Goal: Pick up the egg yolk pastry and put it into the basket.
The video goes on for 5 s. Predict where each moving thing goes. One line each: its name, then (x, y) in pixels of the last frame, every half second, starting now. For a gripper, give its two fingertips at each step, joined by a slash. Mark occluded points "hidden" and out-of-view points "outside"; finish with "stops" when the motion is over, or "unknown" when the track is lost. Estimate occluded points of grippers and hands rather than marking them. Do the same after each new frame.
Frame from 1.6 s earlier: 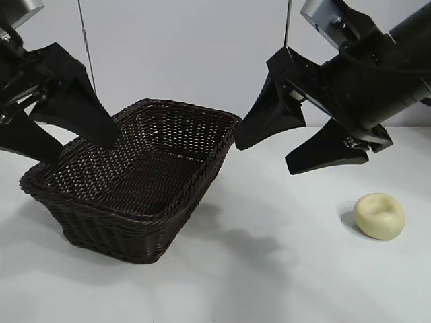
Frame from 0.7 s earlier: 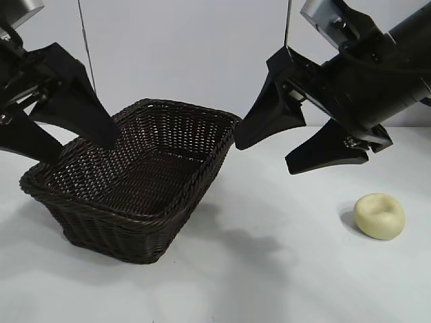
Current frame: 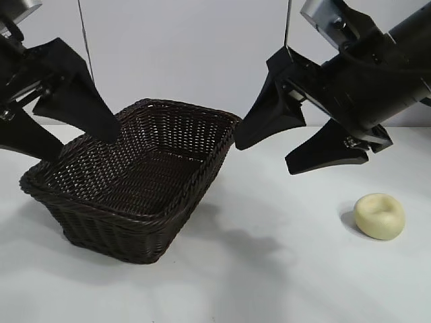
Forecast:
dark brown wicker basket: (133, 179) (133, 179) (133, 179) (133, 179) (133, 179) (137, 177) (148, 173) (159, 168) (167, 172) (174, 178) (178, 183)
left gripper: (115, 139)/(57, 158) (103, 148)/(35, 183) (92, 157)/(12, 207) (94, 154)/(23, 215) (104, 181)/(38, 239) (110, 192)/(58, 242) (98, 187)/(66, 218) (87, 181)/(74, 193) (85, 177)/(76, 183) (87, 173)/(76, 177) (88, 171)/(76, 173)

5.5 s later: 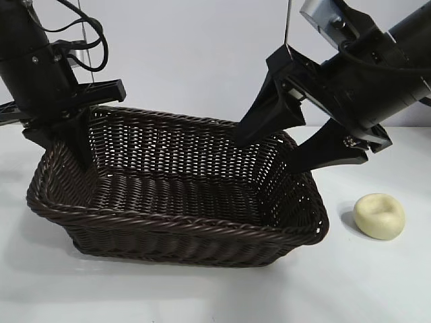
dark brown wicker basket: (178, 187) (187, 187) (194, 196) (193, 202) stops
left gripper: (89, 170)/(77, 172) (97, 169)/(85, 172) (102, 183)/(90, 185) (115, 162)/(69, 172) (97, 126)/(28, 131) outside outside outside outside outside outside
right gripper: (236, 143)/(287, 168) (236, 144)/(286, 168) (236, 146)/(286, 170) (236, 146)/(286, 171) (236, 146)/(286, 170) (236, 146)/(286, 170) (236, 146)/(286, 170) (236, 146)/(286, 170) (236, 146)/(286, 170) (236, 146)/(286, 170) (252, 136)/(304, 160)

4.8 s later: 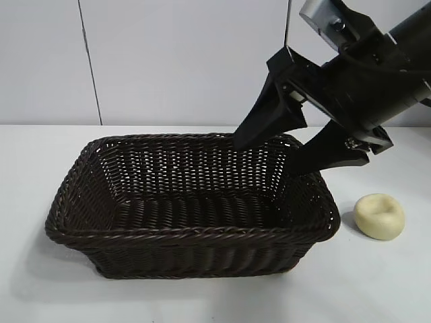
pale yellow egg yolk pastry: (379, 216) (379, 216) (379, 216) (379, 216) (379, 216) (380, 216) (382, 205) (388, 132) (355, 89) (255, 88) (188, 112)
right gripper: (236, 146)/(286, 170) (270, 126)/(324, 148) (317, 108)/(373, 129) (372, 118)/(427, 136) (361, 167)/(415, 185) (361, 191)/(410, 207) (370, 197)/(403, 202) (382, 125)/(402, 125) (352, 82)/(365, 79) (252, 82)/(265, 79) (184, 106)/(196, 103)

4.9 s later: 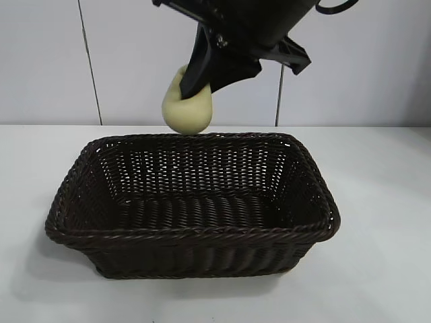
pale yellow egg yolk pastry: (187, 101) (189, 167) (193, 208) (195, 214) stops
right gripper: (183, 96)/(196, 93) (186, 162)/(199, 158) (172, 189)/(207, 190) (161, 142)/(217, 149) (202, 107)/(257, 114) (308, 108)/(357, 114) (394, 113)/(430, 119) (408, 117)/(430, 123) outside outside outside

